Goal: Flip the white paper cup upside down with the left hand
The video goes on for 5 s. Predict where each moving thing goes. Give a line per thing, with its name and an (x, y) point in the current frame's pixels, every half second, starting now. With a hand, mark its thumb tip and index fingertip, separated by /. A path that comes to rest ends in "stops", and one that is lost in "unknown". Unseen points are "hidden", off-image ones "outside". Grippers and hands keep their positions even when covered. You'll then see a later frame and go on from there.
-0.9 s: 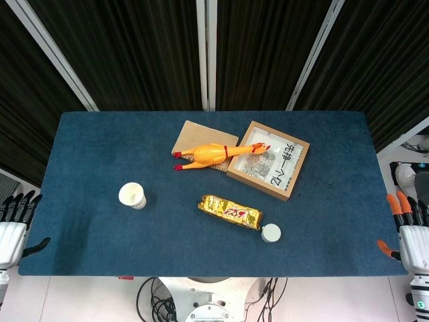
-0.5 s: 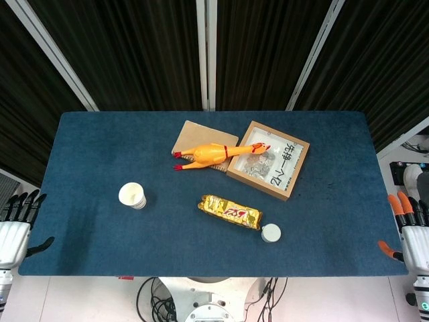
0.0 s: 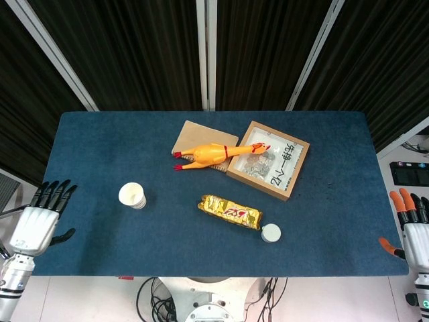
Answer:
white paper cup: (133, 196) (133, 196) (133, 196) (133, 196) (140, 196) (149, 191) (148, 195) (145, 199) stops
left robot hand: (74, 230)/(76, 187) (116, 214)/(136, 176) (133, 210)/(153, 176) (136, 207)/(147, 182) (140, 206)/(149, 183) (148, 203)/(152, 180) (149, 207)/(149, 183) (148, 213)/(148, 174) (147, 215)/(158, 177) (150, 211)/(159, 182) (152, 209)/(159, 180)

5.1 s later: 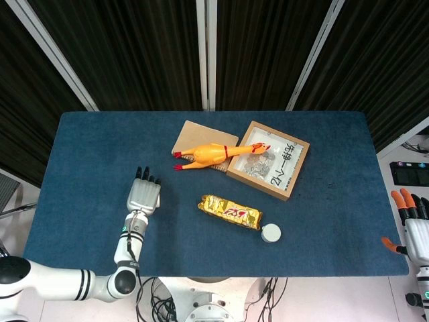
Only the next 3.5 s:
white paper cup: (144, 200) (144, 200) (143, 199) (160, 191) (155, 188) (147, 192) (142, 195) (141, 195)
left robot hand: (152, 209)/(160, 180) (152, 208)/(162, 184) (151, 207)/(160, 184) (167, 203)/(171, 177) (162, 194)/(161, 172) (153, 198)/(153, 177) (150, 202)/(149, 175) (144, 201)/(138, 166)

